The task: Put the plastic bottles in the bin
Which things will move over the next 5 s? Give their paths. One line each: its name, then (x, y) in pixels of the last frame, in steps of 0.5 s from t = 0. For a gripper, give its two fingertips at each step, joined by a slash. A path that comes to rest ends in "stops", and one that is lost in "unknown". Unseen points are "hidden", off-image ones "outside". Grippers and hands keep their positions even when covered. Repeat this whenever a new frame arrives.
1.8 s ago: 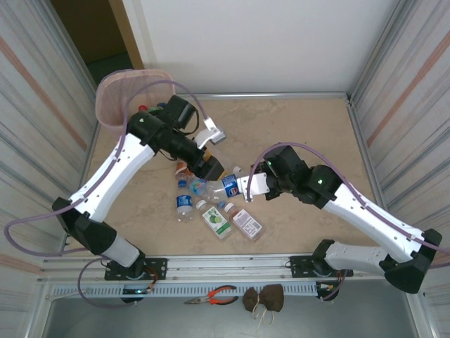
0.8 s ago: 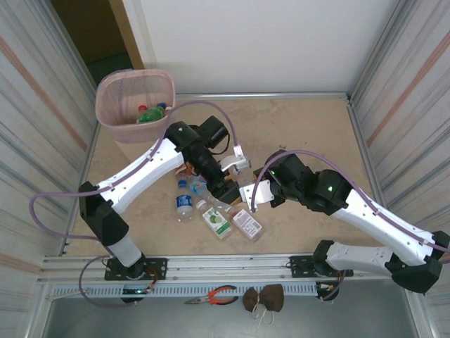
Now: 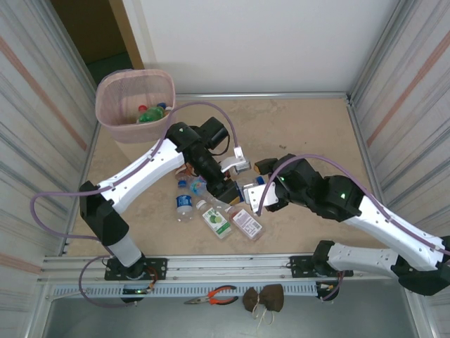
clear bottle with dark blue cola label: (238, 192) (232, 184) (224, 168) (202, 130) (154, 88) (125, 94) (128, 113) hidden hidden hidden hidden
robot's left gripper: (235, 195)/(238, 202) (231, 188)/(234, 195) (224, 174)/(228, 181) (207, 137)/(213, 142) (153, 89)/(163, 92) (118, 96)/(130, 95) (118, 116)/(132, 114) (117, 118)/(136, 115) (114, 106)/(134, 104) (122, 113)/(140, 111) (130, 130)/(147, 129)
robot's right gripper: (262, 193)/(256, 169) (248, 196)/(263, 170) (246, 177)/(267, 177) (258, 164)/(275, 172) (261, 162)/(277, 171) (261, 162)/(277, 171) (260, 162)/(277, 171) (260, 162)/(277, 171) (259, 161)/(277, 168) (245, 167)/(269, 161) (238, 174)/(254, 162)

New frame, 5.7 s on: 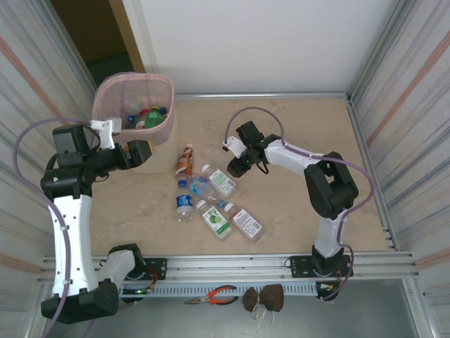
unlabelled clear bottle with white cap: (221, 160) (226, 153) (232, 146) (233, 148) (226, 164) (232, 171) (237, 178) stops
robot's left gripper: (137, 149)/(152, 147) (141, 151)/(155, 149) (145, 150)/(159, 148) (156, 150)/(169, 150) (180, 146)/(193, 151) (209, 159)/(219, 170) (225, 179)/(230, 192) (232, 188)/(233, 200) (233, 191)/(232, 203) stops
robot's right gripper: (232, 170)/(240, 159) (233, 174)/(239, 167) (241, 166)/(245, 161) (253, 156)/(257, 149) (247, 163)/(247, 155) (250, 169)/(248, 162) (257, 165)/(254, 161) (258, 166)/(255, 163) (257, 166)/(255, 164) (259, 168)/(256, 164) (264, 178)/(262, 168)

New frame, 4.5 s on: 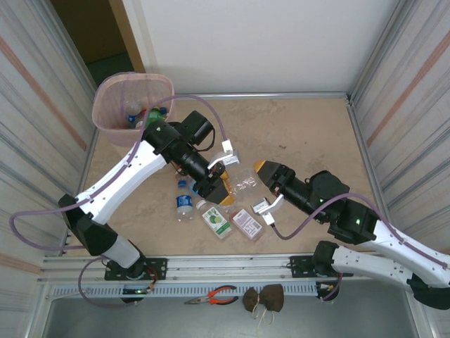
unlabelled clear bottle with white cap: (239, 183) (239, 180) (237, 166) (220, 131) (172, 87) (149, 82) (157, 104) (162, 108) (162, 110) (162, 111) (162, 113)
robot's left gripper: (233, 193)/(232, 202) (232, 193)/(232, 201) (230, 180)/(231, 189) (220, 146)/(225, 155) (171, 103)/(180, 106) (150, 96)/(159, 95) (156, 117)/(165, 115) (161, 124)/(170, 122) (158, 124)/(171, 123) (149, 121)/(167, 122) (145, 112)/(164, 114)
robot's right gripper: (259, 167)/(256, 164) (264, 178)/(262, 168) (270, 179)/(282, 161) (262, 168)/(285, 166) (265, 164)/(286, 168) stops

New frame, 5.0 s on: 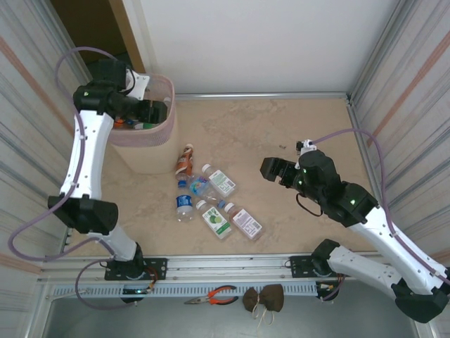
small water bottle with blue label: (184, 201) (184, 201) (184, 201) (184, 201) (184, 201) (184, 201) (182, 197) (178, 172) (166, 130) (145, 108) (137, 119)
robot's left gripper: (145, 112)/(164, 114) (160, 135)/(179, 141) (162, 173)/(179, 176) (173, 200)/(191, 200) (175, 204)/(193, 204) (176, 205)/(191, 205) (174, 202)/(188, 202) (171, 177)/(186, 179) (163, 128)/(180, 131) (127, 99)/(145, 99) (131, 106)/(145, 105)

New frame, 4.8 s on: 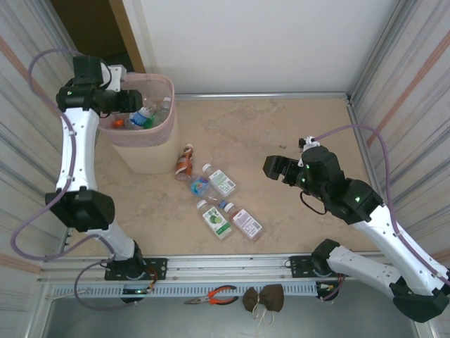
robot's left gripper: (124, 102)/(140, 102) (136, 108)/(148, 107) (135, 106)/(147, 105) (153, 97)/(167, 100) (175, 111)/(190, 118) (188, 127)/(206, 136) (185, 142)/(200, 149) (182, 153)/(196, 161) (179, 161)/(193, 168) (181, 168)/(195, 173) (183, 169)/(196, 174)

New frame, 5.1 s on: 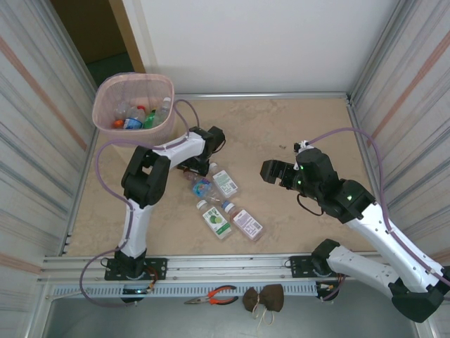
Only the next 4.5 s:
brown coffee bottle: (191, 161) (200, 135) (209, 108) (181, 83) (145, 73) (129, 83) (131, 93) (135, 99) (138, 101) (139, 101)
robot's left gripper: (184, 169)/(197, 173) (187, 152)/(200, 156) (199, 126)/(213, 129) (186, 104)/(201, 104) (150, 91)/(164, 83) (139, 103)/(144, 89) (146, 100)/(147, 86) (147, 102)/(145, 84) (139, 92)/(137, 74) (126, 82)/(125, 75)

